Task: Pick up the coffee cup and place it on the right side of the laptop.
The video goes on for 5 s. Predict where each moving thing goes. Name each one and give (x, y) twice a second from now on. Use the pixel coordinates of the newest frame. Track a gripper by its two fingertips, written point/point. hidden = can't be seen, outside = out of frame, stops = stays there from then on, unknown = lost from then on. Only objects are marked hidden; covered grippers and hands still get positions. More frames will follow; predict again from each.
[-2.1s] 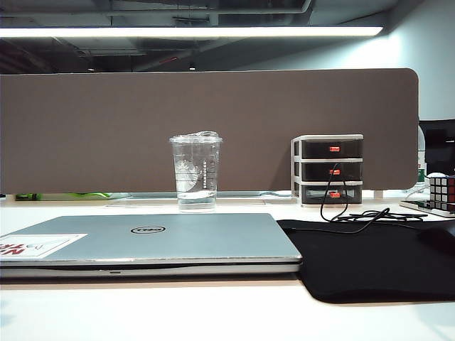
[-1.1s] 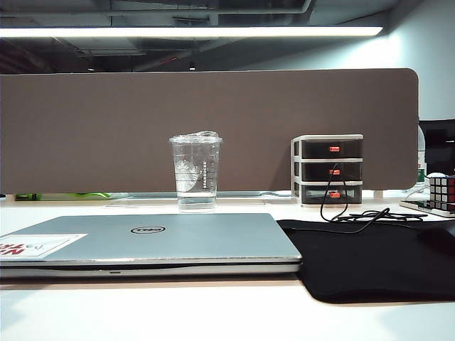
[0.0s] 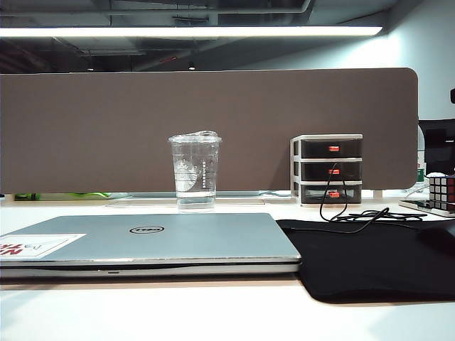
robot's left gripper: outside (12, 10)/(13, 9) (75, 84)/(115, 79) (113, 120)/(144, 126) (157, 148)/(180, 147) (170, 169)/(190, 168) (177, 172)/(196, 170) (182, 174)/(198, 173) (189, 155)/(204, 155) (198, 172)/(213, 172) (205, 166)/(221, 168)

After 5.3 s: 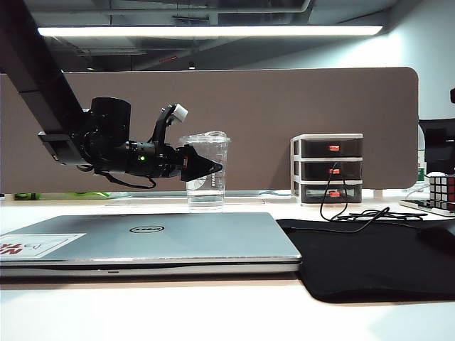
clear plastic coffee cup with lid: (205, 170) (206, 170) (208, 170) (218, 155) (247, 132) (272, 121) (294, 128) (327, 134) (334, 152) (334, 172) (333, 173)
robot's left gripper: (205, 165)/(222, 167) (208, 162)/(223, 164) (212, 162)/(221, 163) (225, 141)/(231, 142) (254, 121)/(258, 118) (284, 106)/(285, 99) (298, 119)/(302, 112) (342, 118)/(355, 112) (342, 136)/(355, 133) (342, 155)/(355, 154) (340, 155)/(358, 154)
robot's right gripper: (454, 100)/(454, 100) (454, 100)/(454, 100) (454, 105)/(454, 105) (454, 106)/(454, 106) (454, 106)/(454, 106) (454, 106)/(454, 106) (452, 113)/(452, 113) (452, 120)/(452, 120) stops

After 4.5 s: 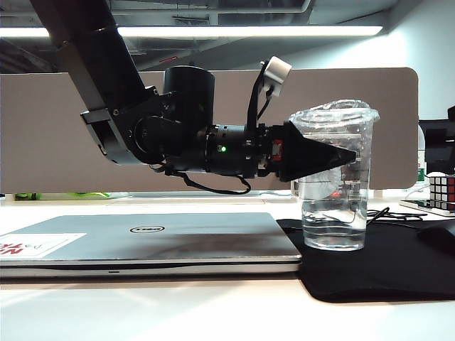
clear plastic coffee cup with lid: (334, 173) (333, 173) (332, 177) (316, 176) (317, 176) (322, 177) stops
robot's left gripper: (342, 155)/(355, 154) (340, 155)/(358, 154) (341, 155)/(358, 155) (330, 153)/(329, 149) (330, 149)/(331, 148) (339, 153)/(347, 156) (340, 162)/(346, 163) (328, 166)/(321, 163) (300, 165)/(287, 160) (204, 168)/(200, 164) (137, 130)/(137, 130)

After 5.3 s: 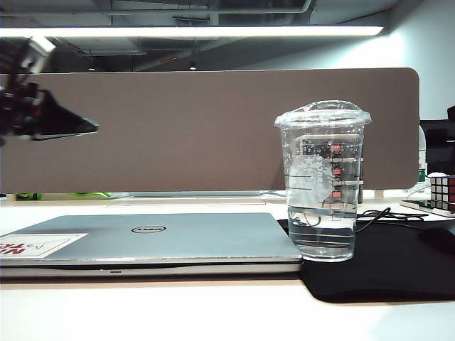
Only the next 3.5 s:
robot's left gripper: (95, 127)/(95, 127) (21, 113)/(22, 113) outside outside outside stops
robot's right gripper: (451, 119)/(451, 119) (451, 119)/(451, 119) (449, 117)/(449, 117) (449, 117)/(449, 117) outside outside stops

